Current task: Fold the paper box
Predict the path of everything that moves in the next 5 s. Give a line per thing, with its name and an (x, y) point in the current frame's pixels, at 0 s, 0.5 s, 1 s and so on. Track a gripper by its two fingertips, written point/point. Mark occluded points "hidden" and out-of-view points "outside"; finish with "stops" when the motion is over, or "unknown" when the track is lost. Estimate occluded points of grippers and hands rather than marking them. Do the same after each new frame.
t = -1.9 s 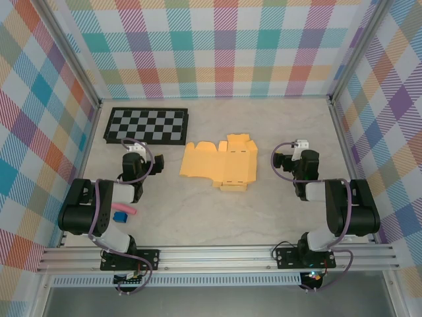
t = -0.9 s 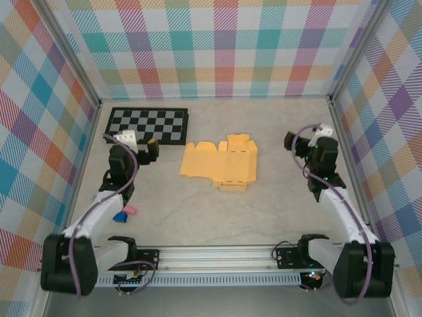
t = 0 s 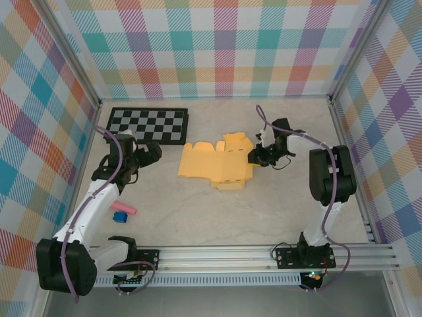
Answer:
orange paper box: (218, 162) (222, 178) (237, 188) (237, 184) (238, 179) (238, 175) (237, 173) (237, 171) (239, 173) (240, 175) (238, 179)
robot's left gripper: (134, 157)/(156, 148) (154, 144)/(174, 143) (194, 148)/(207, 155) (201, 167)/(212, 170) (207, 166)/(207, 166) (202, 162)/(203, 162) (201, 161)/(201, 161) (201, 161)/(201, 161) (199, 160)/(200, 160) (206, 163)/(208, 163) (206, 161)/(208, 162)
robot's right gripper: (247, 162)/(249, 163) (245, 158)/(245, 158) (236, 157)/(236, 157) (236, 156)/(236, 156) (236, 157)/(237, 148) (228, 164)/(239, 154) (212, 183)/(224, 175) (213, 176)/(220, 172) (219, 170)/(223, 168) (220, 168)/(228, 166) (228, 145)/(237, 154)

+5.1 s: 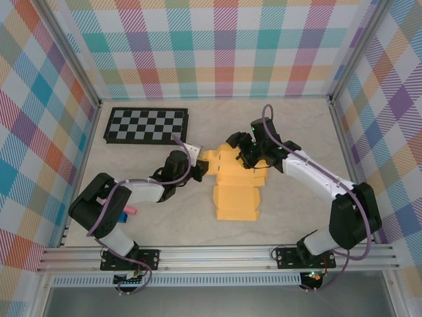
orange paper box: (237, 180) (238, 181) (238, 181) (246, 176) (249, 164) (242, 156) (239, 156) (243, 157) stops
robot's left gripper: (206, 161)/(208, 162) (209, 159)/(211, 159) (208, 159)/(210, 160) (203, 156)/(214, 161) (185, 152)/(196, 158) (200, 169)/(209, 179) (204, 163)/(212, 174) (213, 158)/(220, 169) (215, 157)/(222, 165) (218, 159)/(225, 167) (218, 163)/(226, 170)
robot's right gripper: (228, 144)/(236, 157) (236, 139)/(240, 153) (238, 146)/(239, 153) (238, 145)/(238, 145) (233, 145)/(233, 145) (227, 139)/(227, 139) (225, 148)/(225, 148) (228, 147)/(228, 147) stops

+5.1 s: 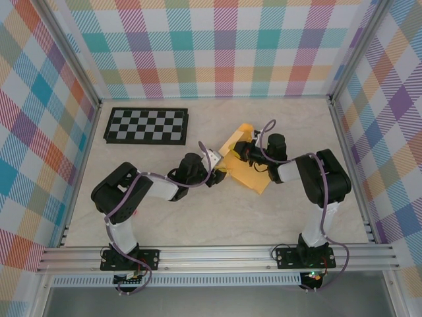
orange paper box: (246, 158) (229, 149) (215, 140) (214, 136) (214, 135) (218, 136) (223, 138) (226, 147) (225, 149) stops
robot's left gripper: (218, 163)/(226, 170) (196, 148)/(207, 155) (182, 152)/(194, 157) (180, 148)/(192, 151) (188, 145)/(198, 148) (196, 146)/(203, 149) (197, 143)/(206, 146) (196, 141)/(205, 143) stops
robot's right gripper: (229, 147)/(229, 147) (212, 124)/(212, 124) (208, 134)/(208, 134) (205, 128)/(205, 128) (203, 129)/(203, 129) (203, 130)/(203, 130) (207, 130)/(207, 130) stops

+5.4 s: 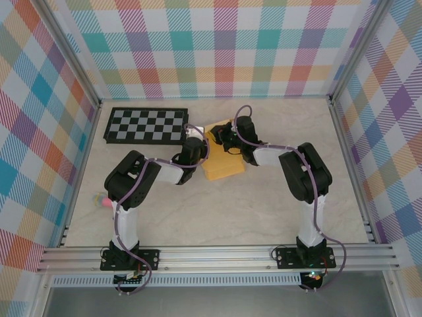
orange paper box: (222, 150) (220, 149) (217, 148) (214, 147) (215, 154) (213, 151) (213, 149) (211, 149) (210, 151) (211, 153) (215, 155)
robot's left gripper: (198, 138)/(205, 139) (201, 135)/(202, 135) (200, 137)/(201, 137) (197, 133)/(197, 133) (201, 140)/(202, 140) (203, 137)/(203, 137) (200, 137)/(200, 137) (198, 137)/(199, 137) (197, 139)/(198, 139) (197, 140)/(197, 139) (199, 143)/(199, 143)
robot's right gripper: (209, 132)/(209, 132) (211, 139)/(211, 139) (220, 140)/(224, 146) (272, 132)/(279, 137) (250, 148)/(256, 146) (236, 154)/(241, 151) (234, 148)/(242, 145) (228, 142)/(237, 138) (228, 141)/(235, 138) (228, 142)/(235, 139) (228, 136)/(235, 134)

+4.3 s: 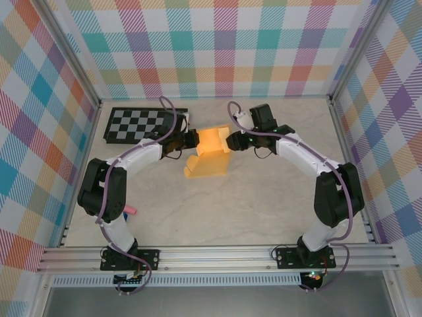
orange paper box: (210, 152) (213, 154) (217, 156) (221, 158) (234, 165) (235, 178) (236, 182) (232, 175) (229, 169) (231, 171) (231, 173)
robot's left gripper: (197, 139)/(198, 139) (198, 142)/(199, 142) (197, 147)/(197, 147) (192, 148)/(202, 145) (171, 140)/(190, 136) (193, 158)/(207, 156) (179, 161)/(195, 155) (168, 170)/(183, 161) (166, 173)/(182, 164) (163, 170)/(179, 161) (166, 157)/(183, 150)
robot's right gripper: (227, 142)/(233, 139) (229, 139)/(236, 137) (229, 139)/(233, 137) (231, 143)/(233, 143) (230, 148)/(231, 147) (221, 160)/(222, 159) (221, 175)/(221, 172) (217, 172)/(216, 168) (213, 167)/(211, 161) stops

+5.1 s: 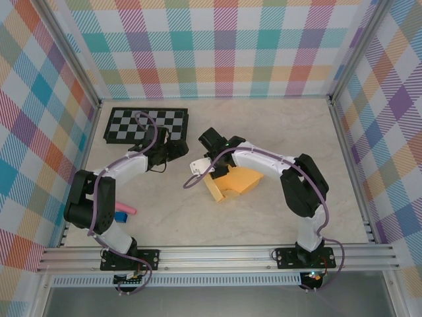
orange paper box: (231, 174) (227, 181) (225, 185) (225, 185) (225, 185) (224, 188) (222, 185) (224, 161) (227, 150) stops
robot's left gripper: (167, 155)/(184, 148) (170, 158)/(186, 151) (175, 150)/(191, 144) (179, 147)/(195, 142) (181, 168)/(198, 164) (182, 169)/(198, 165) (182, 169)/(198, 164) (169, 156)/(185, 148) (171, 157)/(185, 149) (194, 169)/(203, 166) (201, 167)/(209, 166)
robot's right gripper: (214, 173)/(210, 163) (215, 173)/(210, 160) (227, 171)/(224, 155) (234, 164)/(247, 171) (223, 200)/(229, 215) (216, 201)/(220, 211) (215, 202)/(216, 207) (222, 191)/(223, 192) (246, 170)/(247, 170) (246, 163)/(248, 162) (245, 161)/(246, 161)

